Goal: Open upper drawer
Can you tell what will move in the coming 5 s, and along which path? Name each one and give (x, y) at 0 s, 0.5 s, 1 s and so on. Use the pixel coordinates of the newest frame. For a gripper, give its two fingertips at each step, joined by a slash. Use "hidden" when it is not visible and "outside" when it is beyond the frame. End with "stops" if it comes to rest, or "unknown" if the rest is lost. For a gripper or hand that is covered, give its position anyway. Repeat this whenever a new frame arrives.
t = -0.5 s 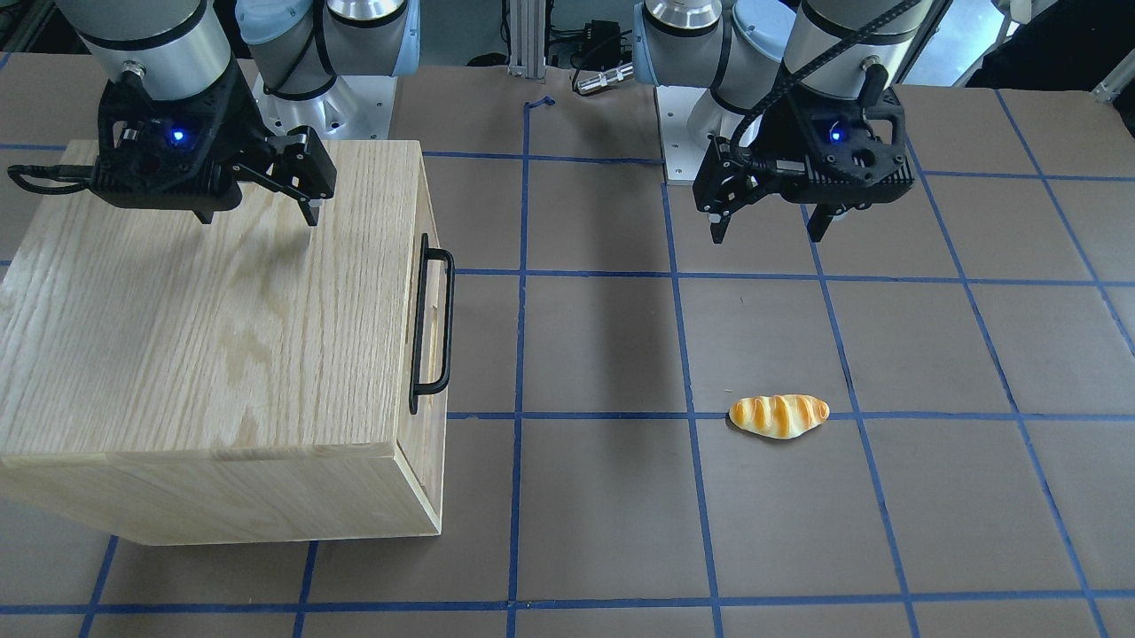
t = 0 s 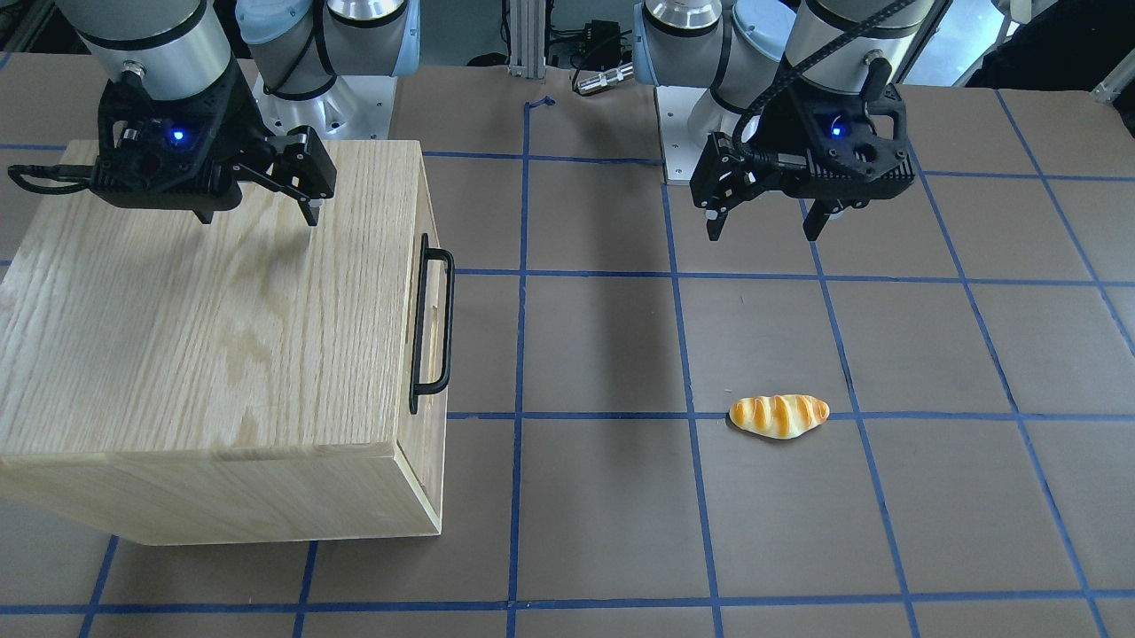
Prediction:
upper wooden drawer with black handle: (289, 326) (289, 326) (289, 326) (289, 326) (289, 326) (289, 326) (327, 326) (365, 326) (427, 326) (467, 326) (490, 326)
right gripper: (713, 239)/(811, 239) (699, 238)/(796, 241) (686, 238)/(782, 243) (607, 254)/(698, 269) (521, 273)/(606, 297) (434, 292)/(514, 326) (475, 315)/(555, 343) (515, 338)/(595, 360) (586, 350)/(669, 364) (639, 325)/(726, 333) (677, 274)/(767, 277)

